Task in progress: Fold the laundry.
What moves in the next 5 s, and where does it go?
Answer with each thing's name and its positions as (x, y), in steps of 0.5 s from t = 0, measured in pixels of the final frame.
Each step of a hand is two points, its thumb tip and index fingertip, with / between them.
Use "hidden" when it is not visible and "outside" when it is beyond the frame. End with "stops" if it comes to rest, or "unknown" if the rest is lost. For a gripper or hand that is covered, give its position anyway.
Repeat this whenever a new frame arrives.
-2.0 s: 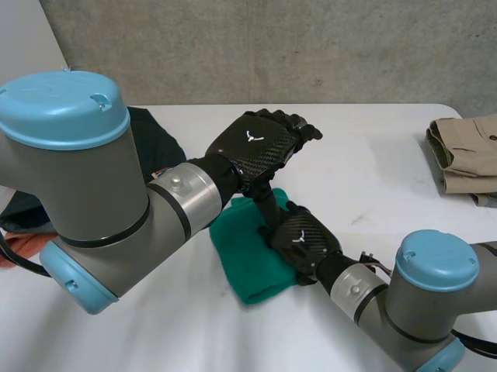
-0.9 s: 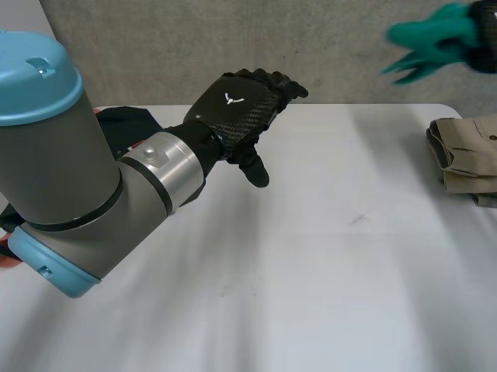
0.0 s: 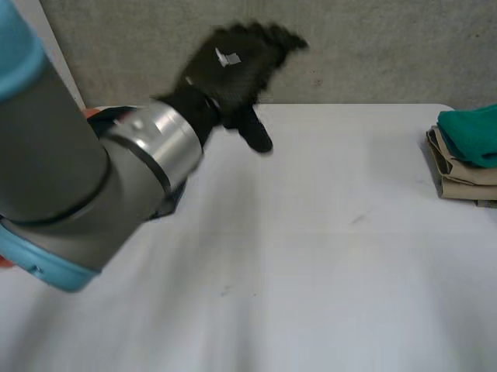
dark navy shorts: (105, 174) (105, 174) (138, 159) (211, 183) (239, 212) (249, 213) (279, 205) (303, 198) (303, 192) (299, 165) (275, 170)
left robot hand: (267, 150)/(306, 45) (90, 151)/(92, 109) (158, 110)/(163, 84) (254, 142)/(274, 82) (230, 177)/(256, 117) (200, 190)/(219, 142) (229, 210)/(240, 152) (243, 230)/(251, 166) (205, 224)/(223, 175) (191, 115)/(204, 94) (159, 44)/(172, 26)
right robot hand: outside (356, 205)/(315, 138) (375, 221)/(336, 152) (389, 226)/(362, 153) (355, 246)/(337, 171) (342, 231)/(327, 157) (364, 182)/(349, 111) (377, 168)/(364, 99) (362, 246)/(354, 186) (383, 143)/(372, 120) (407, 97)/(388, 70)

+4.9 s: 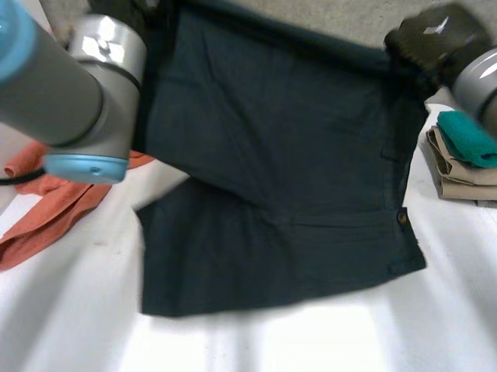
dark navy shorts: (276, 167) (275, 182) (274, 198) (277, 207) (284, 213) (290, 206) (293, 199) (296, 207) (308, 212) (282, 213) (282, 218)
left robot hand: (155, 19)/(167, 4) (175, 144)/(191, 112) (195, 269)/(215, 220) (202, 310)/(223, 260) (199, 296)/(219, 253) (196, 223)/(211, 193) (196, 156)/(207, 126) (204, 173)/(220, 103) (206, 203)/(223, 126) (191, 192)/(204, 107) (216, 190)/(237, 104)
right robot hand: (408, 81)/(391, 56) (402, 159)/(376, 127) (396, 237)/(361, 198) (396, 262)/(363, 225) (399, 252)/(378, 224) (388, 207)/(369, 183) (377, 167)/(356, 142) (387, 182)/(364, 150) (390, 219)/(378, 195) (239, 233)/(224, 212) (278, 226)/(255, 190)

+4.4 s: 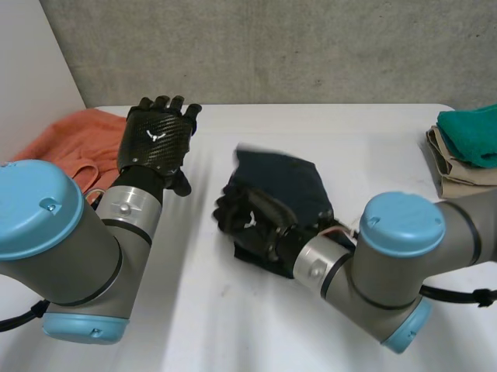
green towel: (473, 136) (473, 136) (473, 136) (473, 136) (473, 136) (473, 136) (473, 138) (472, 143) (471, 148) stops
dark navy shorts: (283, 212) (282, 217) (281, 221) (280, 226) (279, 225) (274, 204) (315, 175) (386, 148) (457, 122) (471, 116) (471, 116)
left robot hand: (186, 193)/(197, 108) (211, 190)/(230, 105) (236, 188)/(263, 102) (262, 185)/(296, 99) (287, 189)/(337, 96) (284, 191)/(336, 101) (286, 186)/(341, 93) (292, 185)/(348, 86) (298, 184)/(356, 80) (154, 113)/(170, 16) (92, 161)/(105, 110)
right robot hand: (231, 235)/(217, 217) (270, 228)/(249, 194) (310, 221)/(281, 172) (349, 214)/(312, 149) (326, 256)/(296, 194) (308, 223)/(288, 187) outside outside outside (424, 127)/(394, 43) (372, 226)/(332, 153)

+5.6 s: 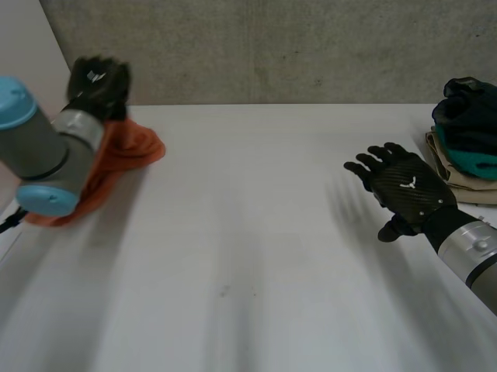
orange towel: (93, 167) (131, 184) (153, 194) (153, 191) (184, 194) (216, 202) (233, 209) (250, 216) (256, 219) stops
left robot hand: (120, 118)/(127, 97) (153, 143)/(165, 94) (144, 173)/(158, 121) (122, 156)/(133, 127) (172, 133)/(183, 105) (193, 146)/(205, 115) (179, 169)/(190, 140) (165, 192)/(176, 165) (154, 224)/(170, 188) (144, 260)/(169, 211) (151, 241)/(170, 209)
right robot hand: (381, 237)/(346, 165) (393, 229)/(366, 154) (399, 229)/(377, 153) (398, 229)/(378, 155) (308, 222)/(308, 163) (262, 215)/(263, 163) (285, 208)/(267, 150) (308, 201)/(271, 138) (333, 220)/(296, 158) (359, 257)/(334, 202) (358, 264)/(333, 208)

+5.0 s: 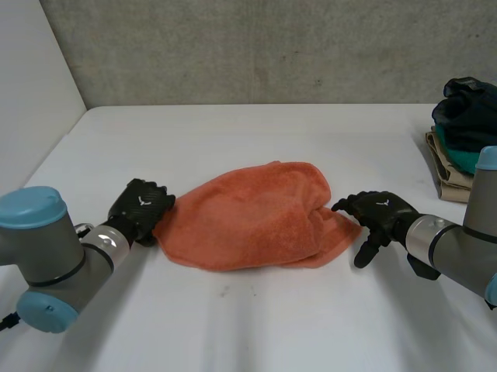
orange towel: (256, 219) (248, 198) (207, 158) (210, 126) (252, 102) (257, 126) (262, 150) (266, 174) (247, 157) (263, 138) (259, 71)
left robot hand: (151, 241)/(170, 209) (137, 145)/(145, 122) (101, 48)/(106, 27) (90, 21)/(94, 1) (99, 25)/(101, 4) (109, 71)/(111, 49) (119, 118)/(121, 94) (128, 164)/(130, 139) (70, 94)/(72, 69) (87, 99)/(92, 77) (87, 61)/(90, 38)
right robot hand: (358, 264)/(333, 208) (354, 250)/(331, 196) (343, 190)/(331, 157) (366, 111)/(360, 91) (412, 39)/(405, 16) (402, 91)/(397, 69) (392, 144)/(388, 123) (383, 197)/(379, 177) (453, 132)/(435, 105) (446, 103)/(429, 78) (435, 62)/(430, 38)

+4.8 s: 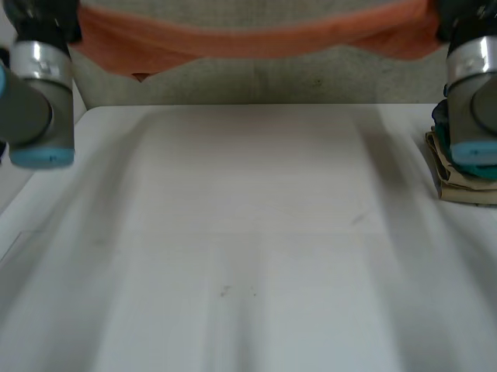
orange towel: (256, 40) (263, 116) (270, 192) (277, 208) (278, 208) (309, 212) (324, 221) (279, 220) (269, 224) (251, 227) (251, 227)
left robot hand: (77, 35)/(78, 12) (103, 99)/(108, 77) (128, 164)/(138, 142) (150, 173)/(163, 122) (161, 196)/(172, 126) (165, 204)/(174, 132) (159, 199)/(169, 122) (171, 194)/(182, 114) (189, 194)/(202, 114) (179, 175)/(187, 92) (241, 216)/(256, 146)
right robot hand: (440, 35)/(436, 9) (428, 104)/(420, 80) (416, 172)/(403, 151) (408, 184)/(390, 134) (427, 227)/(404, 169) (481, 223)/(465, 194) outside (276, 231)/(261, 209) (337, 242)/(312, 199) (268, 222)/(232, 155) (304, 217)/(287, 152)

